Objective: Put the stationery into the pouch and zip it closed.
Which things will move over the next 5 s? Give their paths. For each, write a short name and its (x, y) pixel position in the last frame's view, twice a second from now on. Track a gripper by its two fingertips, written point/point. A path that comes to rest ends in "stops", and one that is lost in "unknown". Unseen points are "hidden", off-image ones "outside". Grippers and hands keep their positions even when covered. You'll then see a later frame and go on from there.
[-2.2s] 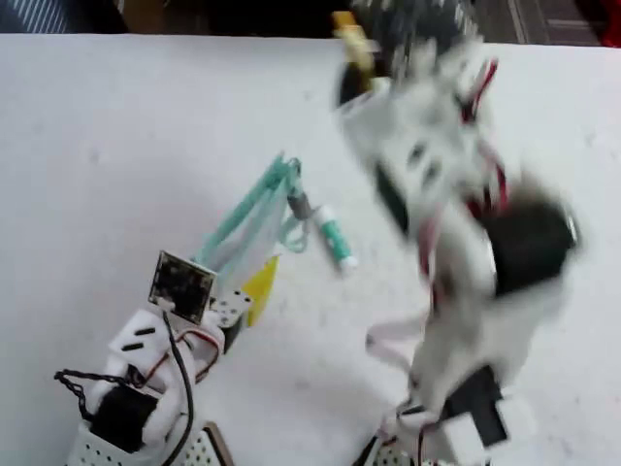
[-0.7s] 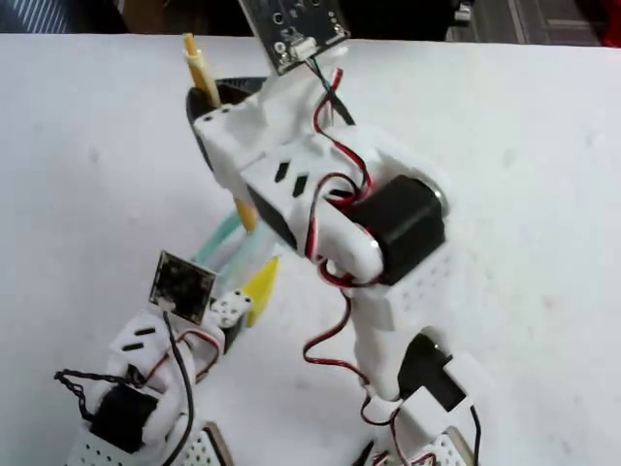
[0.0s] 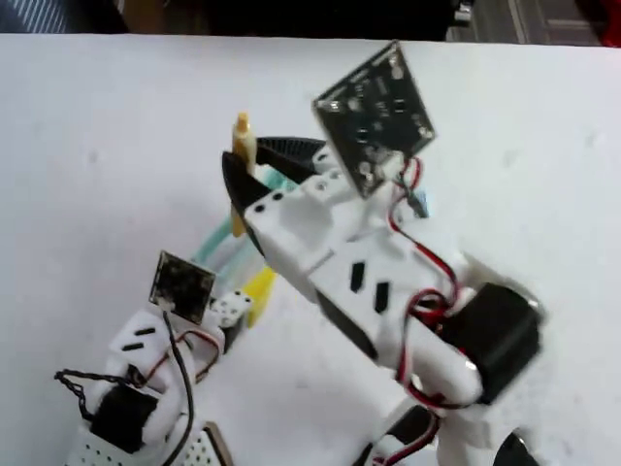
translucent pouch with teal zipper: (248, 233) (246, 231) (245, 230) (240, 231) (219, 231) (219, 231) (219, 231) (219, 231) (221, 230) (223, 230) (227, 230)
yellow pen: (240, 175) (240, 194) hidden hidden hidden hidden hidden hidden hidden hidden hidden
green and white glue stick: hidden hidden hidden (336, 239) (336, 239) (336, 239) (333, 241) (329, 241) (342, 239) (350, 238) (349, 236)
left gripper: (278, 256)/(268, 251) (272, 260)/(262, 254) (271, 260)/(261, 254) (262, 249)/(252, 245) (228, 237)/(219, 236) (228, 237)/(219, 236) (228, 237)/(219, 236) (228, 237)/(219, 236) (230, 236)/(221, 235) (237, 237)/(227, 236) (248, 242)/(238, 239)
right gripper: (226, 152)/(254, 140) (227, 184)/(250, 172) (232, 183)/(288, 140) (326, 113)/(390, 100) (333, 189)/(378, 178) (315, 216)/(357, 202) (313, 231)/(351, 217) (310, 231)/(347, 217) (324, 227)/(359, 215) (335, 224)/(368, 214) (336, 223)/(366, 214)

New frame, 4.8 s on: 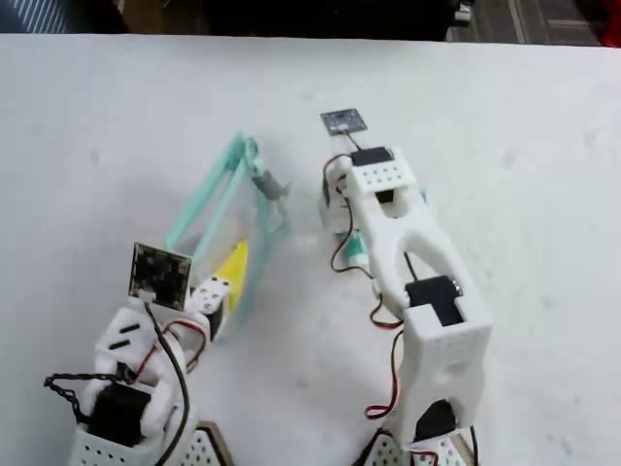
translucent pouch with teal zipper: (225, 230) (230, 231) (249, 235) (244, 233) (244, 233) (244, 232) (245, 231) (245, 230) (247, 231) (250, 232) (252, 233)
green and white glue stick: (352, 238) (344, 232) (349, 230) (349, 228) (349, 227) (349, 227) (357, 200) (364, 172) (336, 164) (285, 170) (234, 175)
left gripper: (244, 240)/(234, 238) (254, 246)/(244, 242) (278, 259)/(267, 253) (263, 254)/(253, 249) (262, 253)/(252, 249) (263, 249)/(253, 245) (268, 251)/(257, 246) (273, 253)/(261, 247) (275, 257)/(259, 249) (275, 264)/(255, 252) (276, 270)/(250, 255)
right gripper: (338, 223)/(369, 214) (334, 223)/(363, 214) (337, 219)/(358, 212) (337, 218)/(356, 212) (337, 217)/(356, 211) (337, 217)/(356, 211) (344, 190)/(365, 184) (352, 162)/(374, 158) (324, 156)/(346, 150) (271, 165)/(294, 154) (218, 173)/(242, 158)

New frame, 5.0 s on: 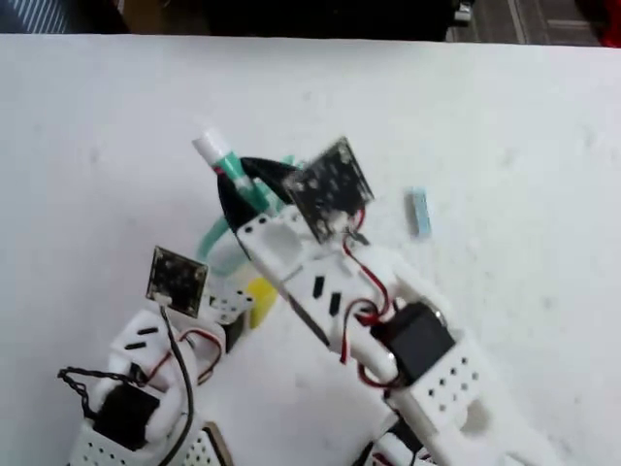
translucent pouch with teal zipper: (252, 233) (251, 230) (247, 225) (260, 245) (247, 238) (234, 231) stops
green and white glue stick: (234, 175) (232, 167) (227, 158) (249, 188) hidden hidden hidden hidden hidden hidden hidden
left gripper: (276, 270)/(250, 255) (275, 270)/(239, 253) (273, 269)/(228, 249) (269, 258)/(215, 240) (266, 251)/(212, 236) stops
right gripper: (218, 173)/(242, 158) (216, 165)/(239, 152) (212, 157)/(234, 144) (239, 193)/(261, 179) (277, 180)/(305, 162) (314, 166)/(348, 145) (372, 171)/(410, 160) (385, 190)/(426, 181) (397, 202)/(439, 198) (405, 203)/(446, 202) (405, 201)/(442, 200)

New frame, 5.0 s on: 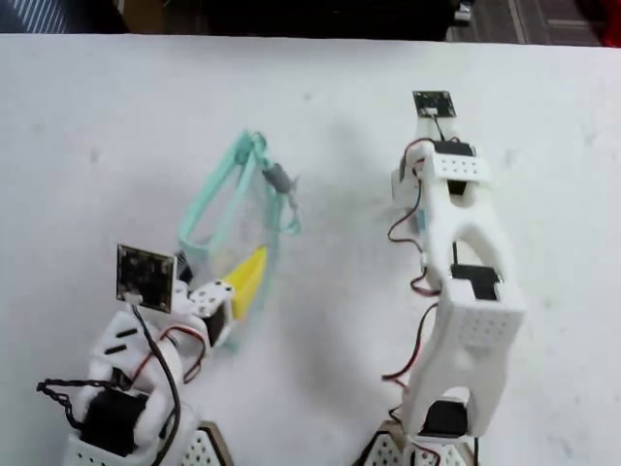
light blue eraser: (418, 212) (420, 211) (421, 211) (422, 211) (415, 205) (382, 176) (314, 175) (245, 174) (212, 183) (225, 198) hidden
left gripper: (266, 247)/(210, 234) (264, 246)/(209, 234) (263, 245)/(208, 234) (256, 244)/(206, 235) (231, 242)/(201, 240) (228, 243)/(209, 242) (239, 252)/(215, 245) (251, 261)/(221, 249) (254, 267)/(226, 254) (250, 269)/(225, 256) (254, 264)/(225, 252)
right gripper: (405, 201)/(442, 200) (407, 201)/(439, 200) (409, 201)/(436, 201) (411, 201)/(433, 201) (403, 194)/(426, 193) (369, 161)/(392, 158) (296, 164)/(320, 157) (224, 166)/(249, 156) (189, 177)/(212, 161) (213, 198)/(240, 171) (236, 197)/(270, 172)

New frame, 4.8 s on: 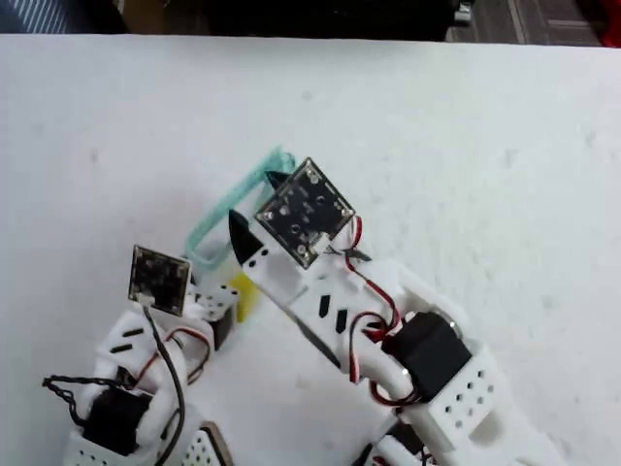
translucent pouch with teal zipper: (240, 228) (240, 228) (238, 230) (235, 236) (248, 229) (273, 230) (287, 244) (297, 261) (306, 279) (315, 296) (330, 257)
left gripper: (248, 268)/(223, 255) (262, 257)/(229, 246) (260, 262)/(228, 249) (260, 270)/(228, 253) (265, 266)/(217, 250) (235, 236)/(183, 225) (235, 223)/(185, 216) (230, 218)/(183, 213) (221, 212)/(177, 212) (213, 206)/(171, 211) (283, 268)/(242, 252)
right gripper: (231, 210)/(267, 173) (245, 179)/(274, 171) (225, 200)/(261, 190) (216, 221)/(246, 207) (241, 200)/(257, 194) (264, 198)/(274, 188) (266, 231)/(276, 220) (280, 257)/(286, 245) (298, 279)/(299, 267) (316, 301)/(311, 288) (332, 272)/(326, 259)

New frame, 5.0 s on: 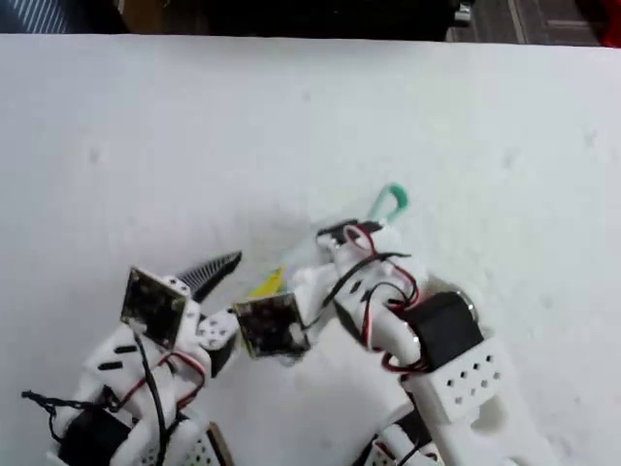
translucent pouch with teal zipper: (330, 257) (322, 219) (329, 223) (331, 225) (331, 227) (331, 231) (327, 229) (337, 253) (336, 258) (335, 262) (341, 265)
left gripper: (283, 268)/(242, 252) (272, 283)/(230, 250) (249, 273)/(207, 242) (250, 279)/(208, 241) (260, 290)/(217, 244) (272, 304)/(219, 247) (271, 317)/(220, 257) (277, 349)/(238, 279) (278, 354)/(241, 281) stops
right gripper: (332, 272)/(326, 259) (325, 244)/(322, 231) (331, 243)/(328, 230) (332, 243)/(329, 230) (332, 244)/(329, 231) (331, 247)/(328, 234) (329, 248)/(325, 235) (338, 273)/(333, 260) (338, 278)/(333, 265) (338, 283)/(334, 270) (343, 284)/(338, 272)

